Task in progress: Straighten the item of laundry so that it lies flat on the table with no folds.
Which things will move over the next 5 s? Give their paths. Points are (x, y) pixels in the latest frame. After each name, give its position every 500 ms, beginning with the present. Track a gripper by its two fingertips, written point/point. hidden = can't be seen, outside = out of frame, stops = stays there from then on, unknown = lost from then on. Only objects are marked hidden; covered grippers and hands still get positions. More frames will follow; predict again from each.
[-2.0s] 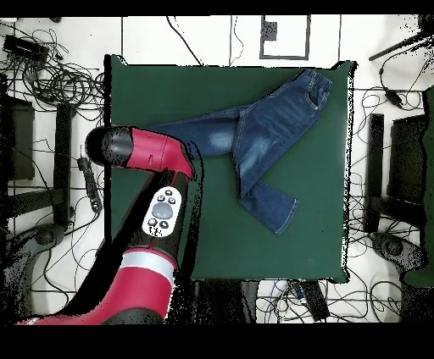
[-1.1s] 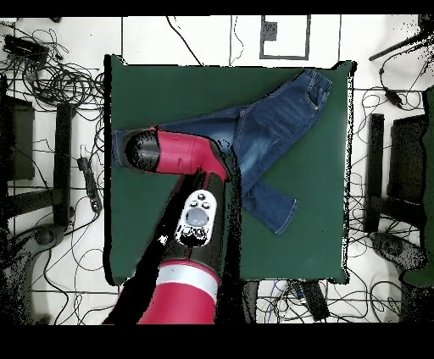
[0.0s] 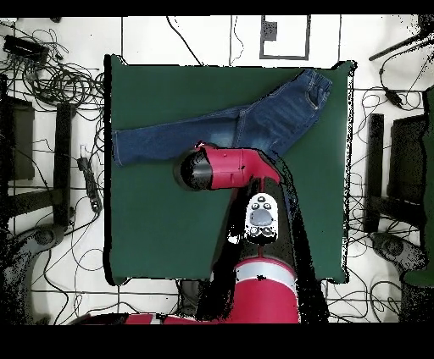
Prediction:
gripper: (213, 148)/(226, 153) (204, 153)/(216, 158) (209, 168)/(221, 173) (210, 178)/(222, 182) (214, 182)/(226, 186) (217, 184)/(229, 189) (223, 185)/(235, 189) (227, 187)/(240, 191) (235, 191)/(248, 193) (246, 192)/(258, 195) (252, 192)/(265, 195)

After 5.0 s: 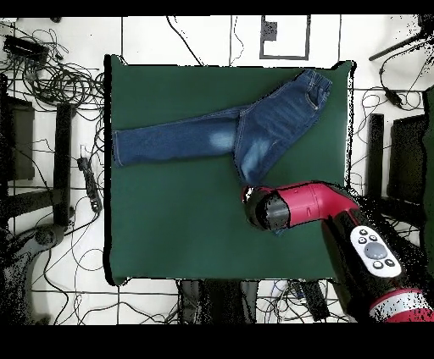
gripper: (252, 192)/(265, 195) (255, 193)/(267, 196) (253, 194)/(266, 196) (253, 197)/(265, 200) (256, 199)/(269, 202) (257, 199)/(270, 201) (263, 201)/(276, 202) (263, 204)/(276, 204) (260, 206)/(272, 205) (260, 205)/(272, 204) (263, 204)/(264, 204)

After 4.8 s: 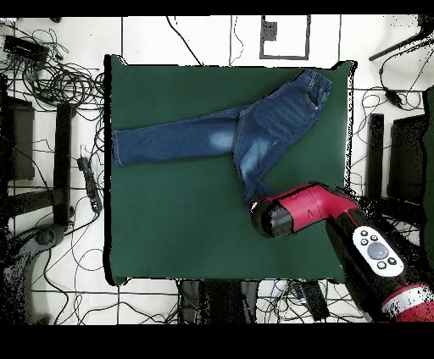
blue denim jeans: (238, 141) (237, 141) (237, 141) (235, 141) (231, 140) (228, 138) (227, 138) (226, 137) (224, 136) (222, 136) (221, 135)
gripper: (260, 204)/(270, 203) (264, 204)/(264, 204) (263, 204)/(263, 204) (258, 204)/(258, 204) (236, 203)/(236, 203) (214, 193)/(214, 193) (211, 189)/(211, 189) (206, 184)/(206, 184) (188, 177)/(188, 177) (168, 174)/(168, 174) (155, 172)/(162, 176)

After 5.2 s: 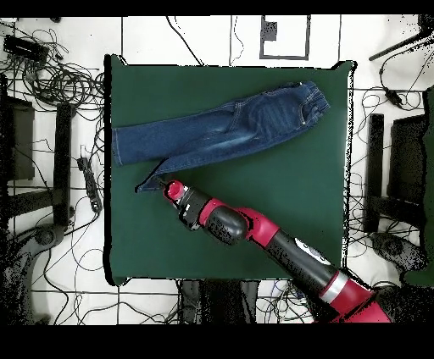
gripper: (152, 176)/(159, 180) (148, 188)/(155, 191) (159, 205)/(169, 209) (175, 197)/(188, 198) (179, 182)/(193, 180) (182, 175)/(196, 173) (182, 168)/(196, 166) (166, 172)/(179, 169) (153, 175)/(167, 172) (155, 174)/(168, 171) (149, 183)/(162, 179)

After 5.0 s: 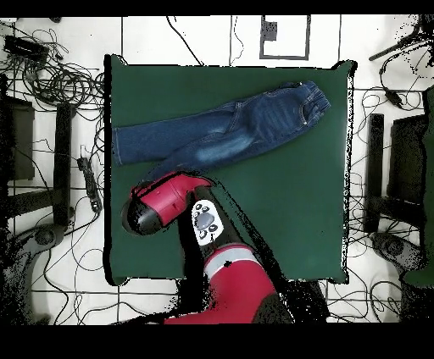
gripper: (148, 185)/(161, 181) (148, 187)/(160, 184) (149, 191)/(162, 188) (151, 196)/(163, 193) (151, 195)/(163, 193) (156, 191)/(169, 190) (170, 182)/(184, 182) (162, 178)/(177, 179) (153, 186)/(167, 186) (142, 190)/(156, 190) (139, 197)/(153, 197)

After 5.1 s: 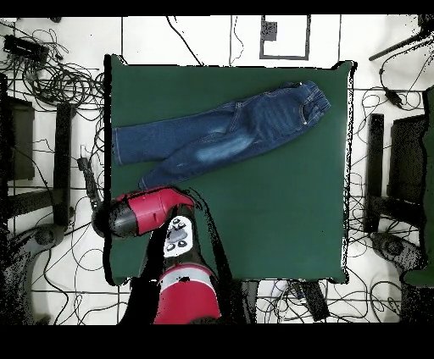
gripper: (141, 197)/(154, 198) (150, 199)/(163, 200) (150, 196)/(163, 197) (156, 181)/(169, 183) (155, 172)/(168, 174) (153, 171)/(166, 174) (149, 168)/(163, 172) (148, 164)/(161, 169) (141, 164)/(155, 168) (142, 168)/(156, 171) (143, 173)/(157, 177)

